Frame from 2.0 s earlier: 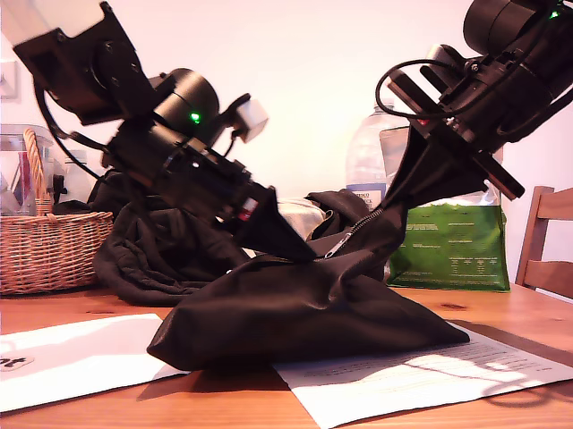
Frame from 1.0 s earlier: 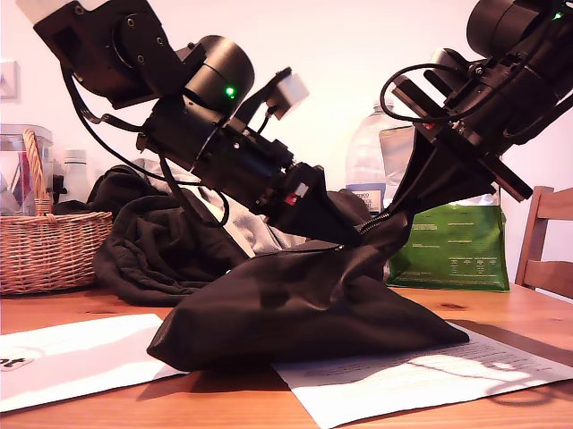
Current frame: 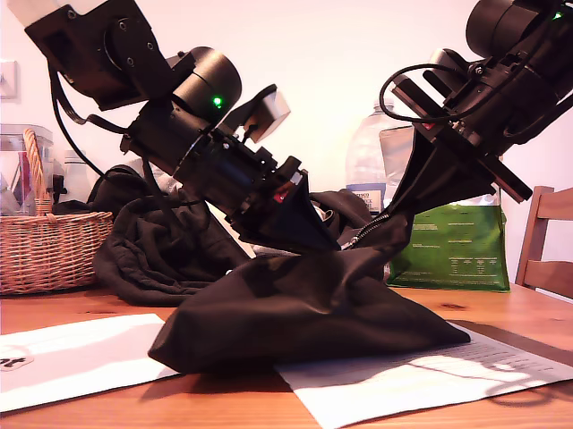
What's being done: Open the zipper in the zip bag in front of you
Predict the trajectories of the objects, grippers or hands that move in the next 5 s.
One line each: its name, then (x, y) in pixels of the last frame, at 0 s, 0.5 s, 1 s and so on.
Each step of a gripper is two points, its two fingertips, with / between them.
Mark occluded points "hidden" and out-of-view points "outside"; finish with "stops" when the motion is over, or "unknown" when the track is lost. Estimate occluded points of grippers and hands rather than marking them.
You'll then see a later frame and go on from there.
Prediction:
robot's left gripper: (329, 258)/(342, 255) (338, 263)/(343, 262) (334, 263)/(337, 263) (318, 266)/(320, 265) (335, 250)/(353, 249) (335, 253)/(345, 254) (339, 255)/(350, 256) (343, 260)/(347, 261) (342, 261)/(346, 261) (337, 265)/(339, 265) (314, 272)/(316, 273)

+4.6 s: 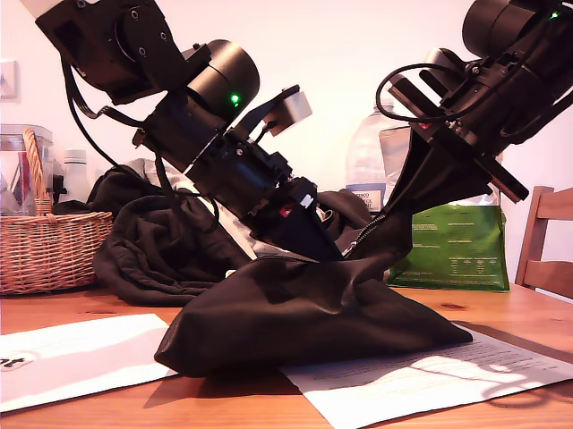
black leather zip bag: (317, 311) (316, 311) (315, 312) (317, 311) (321, 310) (323, 310) (325, 309) (337, 307) (344, 305) stops
robot's left gripper: (335, 265)/(338, 266) (311, 273)/(313, 274) (305, 276)/(307, 276) (304, 275)/(306, 276) (301, 272)/(303, 272) (292, 269)/(294, 269) (279, 267)/(281, 267) (269, 265)/(271, 266) (221, 300)/(222, 300) (208, 303)/(214, 305) (202, 280)/(203, 280)
robot's right gripper: (386, 215)/(389, 217) (387, 215)/(390, 217) (388, 217)/(391, 219) (404, 227)/(407, 229) (415, 233)/(418, 234) (421, 235)/(424, 236) (425, 238)/(428, 239) (431, 241)/(435, 242) (452, 244)/(456, 245) (447, 243)/(451, 243) (422, 231)/(434, 236)

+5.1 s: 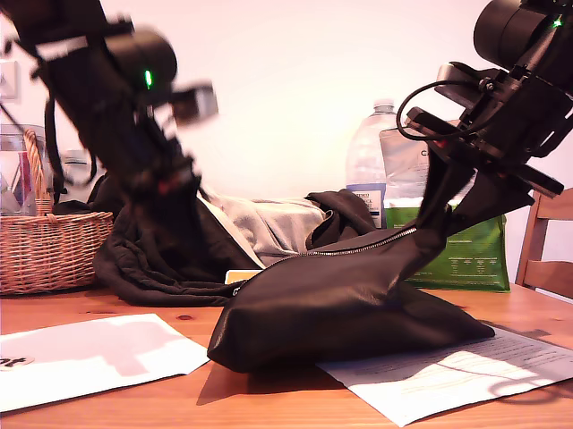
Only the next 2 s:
robot's left gripper: (205, 260)/(206, 260) (215, 231)/(215, 231) (220, 140)/(220, 140) (154, 81)/(154, 81) (91, 25)/(91, 25)
robot's right gripper: (417, 228)/(437, 236) (428, 138)/(456, 150) (472, 111)/(472, 111) (566, 58)/(567, 58) outside

